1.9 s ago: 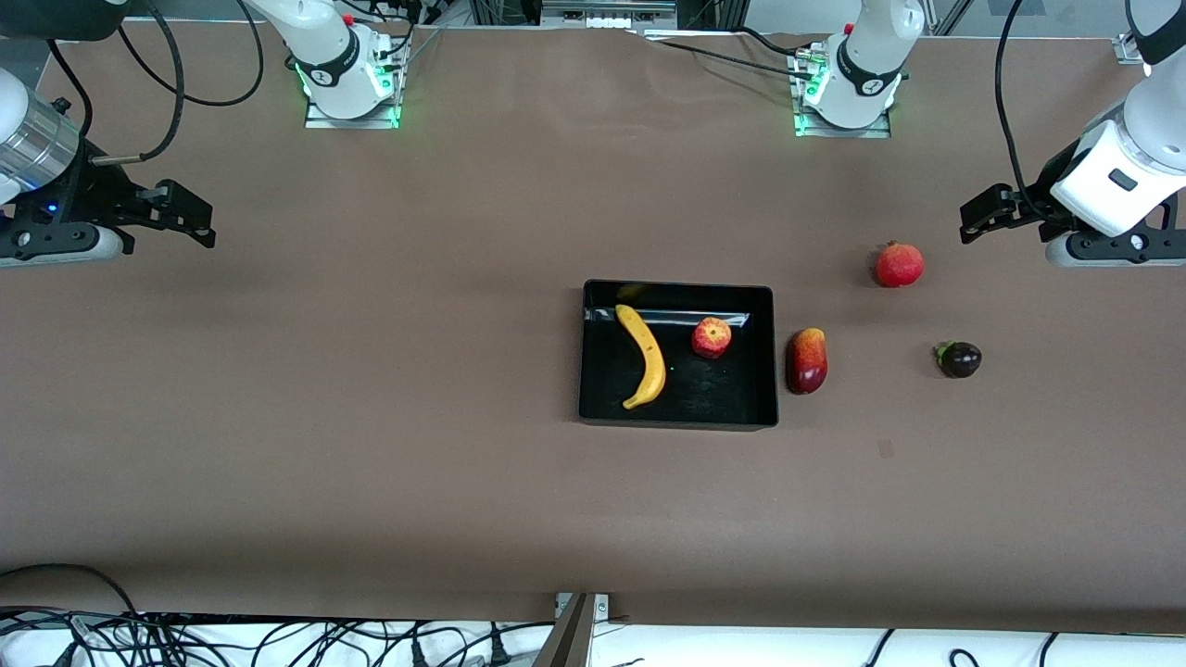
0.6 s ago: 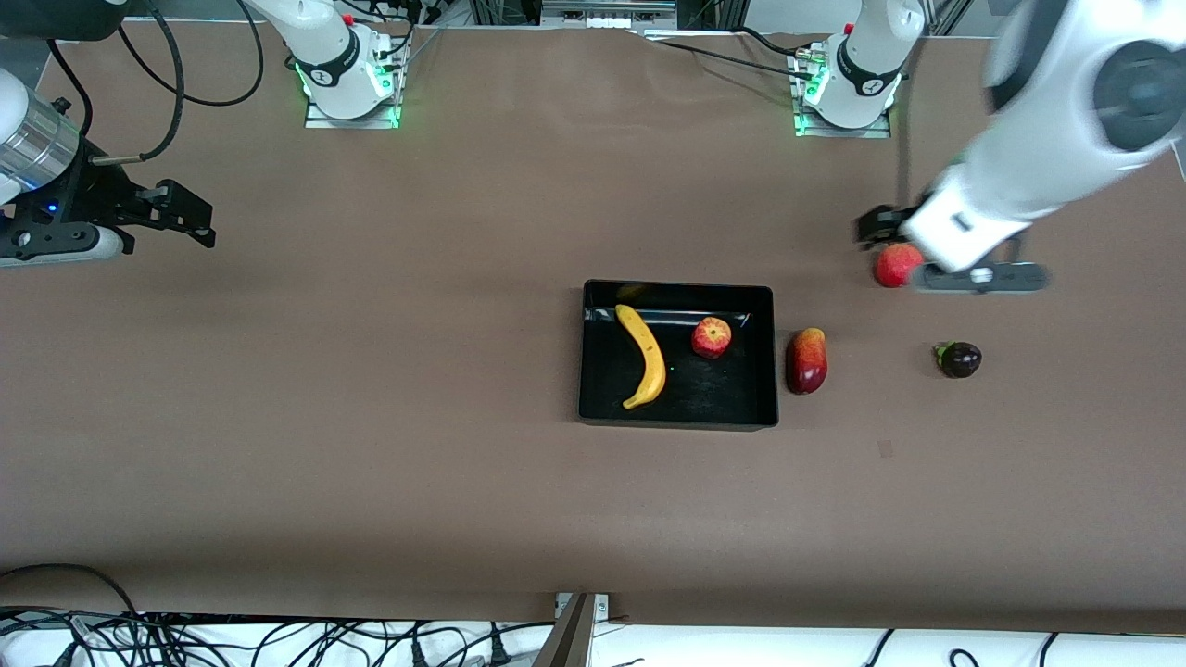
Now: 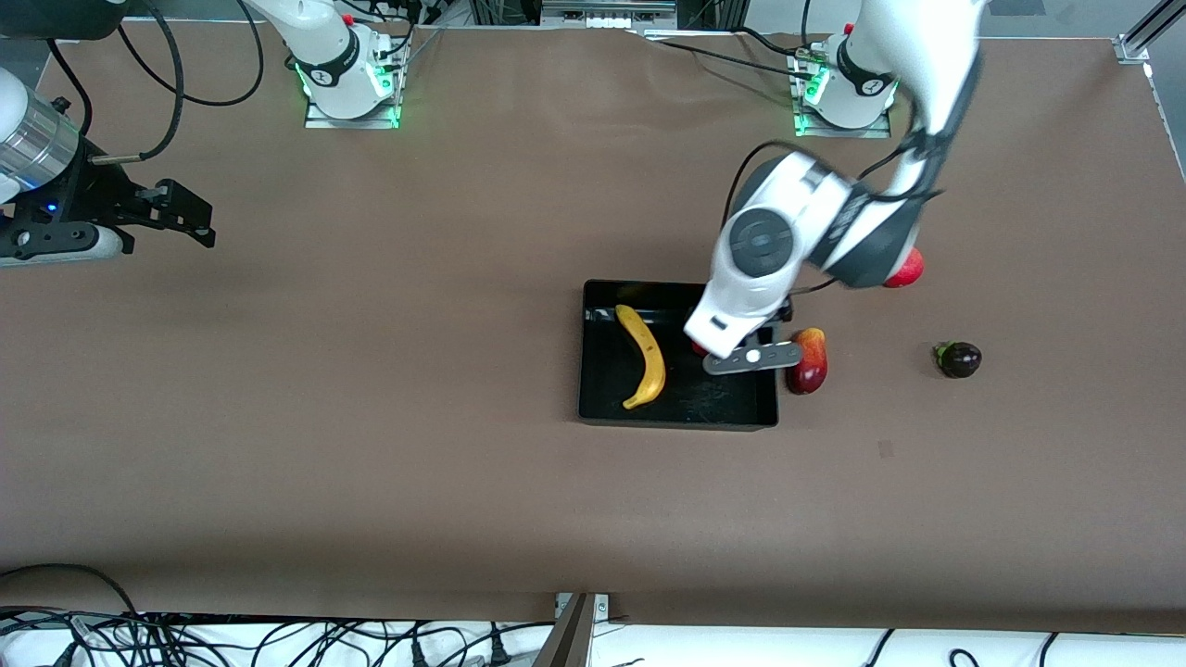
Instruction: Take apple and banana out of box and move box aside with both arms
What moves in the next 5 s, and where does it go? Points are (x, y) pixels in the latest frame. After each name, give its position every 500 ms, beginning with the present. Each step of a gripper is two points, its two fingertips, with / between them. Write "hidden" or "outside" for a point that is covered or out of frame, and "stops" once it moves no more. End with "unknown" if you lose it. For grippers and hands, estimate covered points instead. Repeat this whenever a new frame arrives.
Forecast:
red-yellow apple: (712, 337) (712, 337) (714, 338) (745, 342) hidden hidden (849, 304) stops
robot's left gripper: (707, 330)/(762, 323) (681, 346)/(731, 342) (690, 339)/(726, 336) (712, 348)/(750, 342) (836, 350)/(879, 356) (833, 311)/(870, 318) (824, 303)/(872, 312) (800, 321)/(855, 335) (686, 330)/(740, 338) (629, 352)/(677, 358) (627, 352)/(664, 357)

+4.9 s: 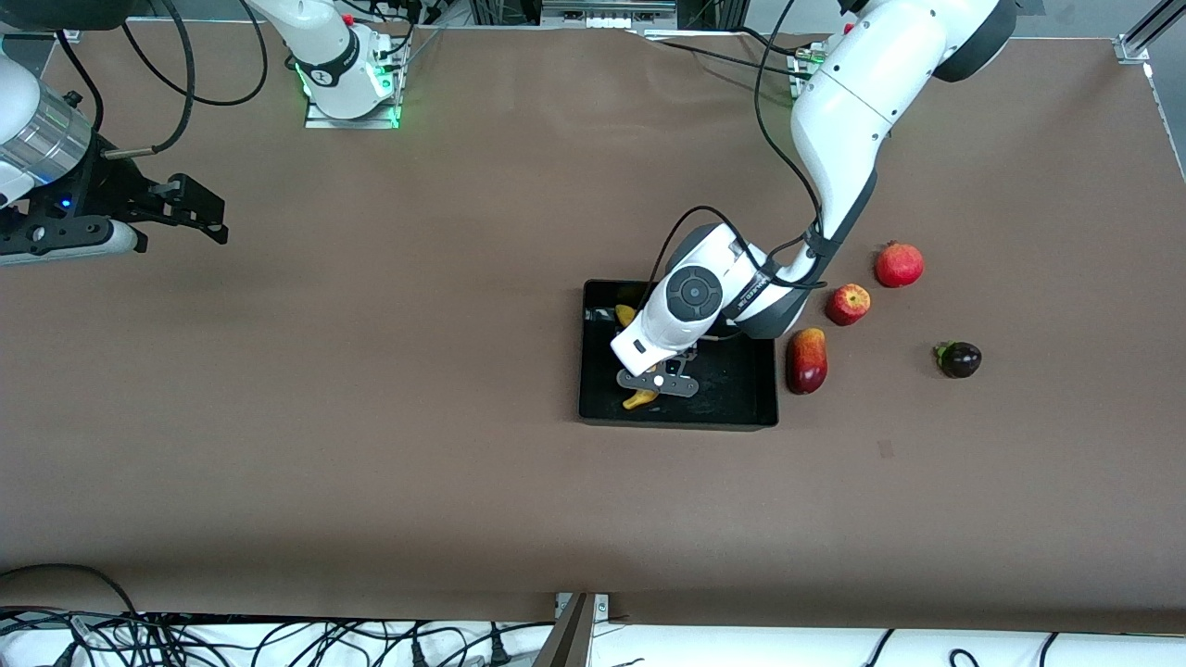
yellow banana: (647, 356) (653, 356) (768, 369) (873, 385) (906, 387) stops
black rectangular box: (678, 354) (677, 351) (676, 350) (676, 350) (676, 350) (676, 350) (676, 350) (676, 350) (676, 350) (671, 349) (600, 365)
robot's left gripper: (624, 350)/(667, 356) (649, 359)/(667, 361) (757, 366)/(778, 365) (907, 390)/(928, 390) (895, 390)/(924, 394) (910, 391)/(969, 400) (967, 345)/(1039, 350) (998, 255)/(1076, 254) (987, 250)/(1062, 248) stops
robot's right gripper: (148, 246)/(221, 238) (147, 246)/(221, 238) (148, 244)/(222, 236) (186, 246)/(255, 235) (310, 259)/(372, 251) (502, 295)/(556, 296) (543, 317)/(592, 320) (559, 328)/(600, 329) (566, 340)/(593, 340) (576, 344)/(584, 344) (526, 361)/(529, 361)

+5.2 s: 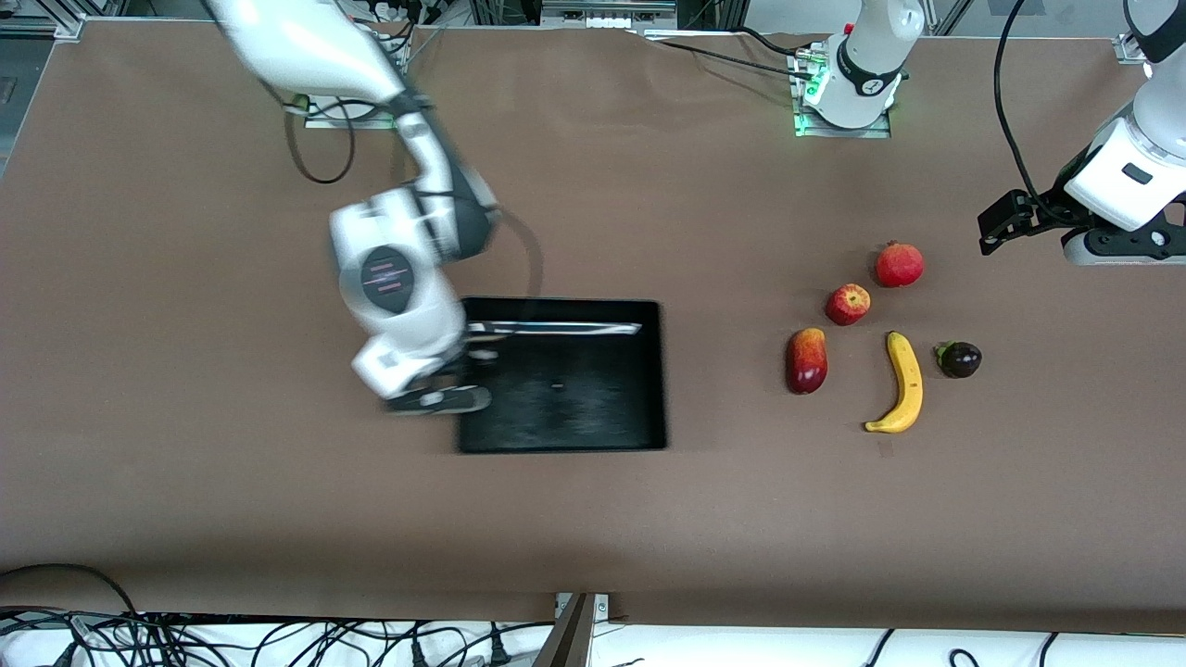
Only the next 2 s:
black rectangular box: (561, 374) (437, 364) (338, 355) stops
robot's right gripper: (462, 374)/(464, 374) (302, 370)/(305, 370) (245, 362)/(247, 362) (252, 352)/(256, 352) (204, 354)/(244, 349)

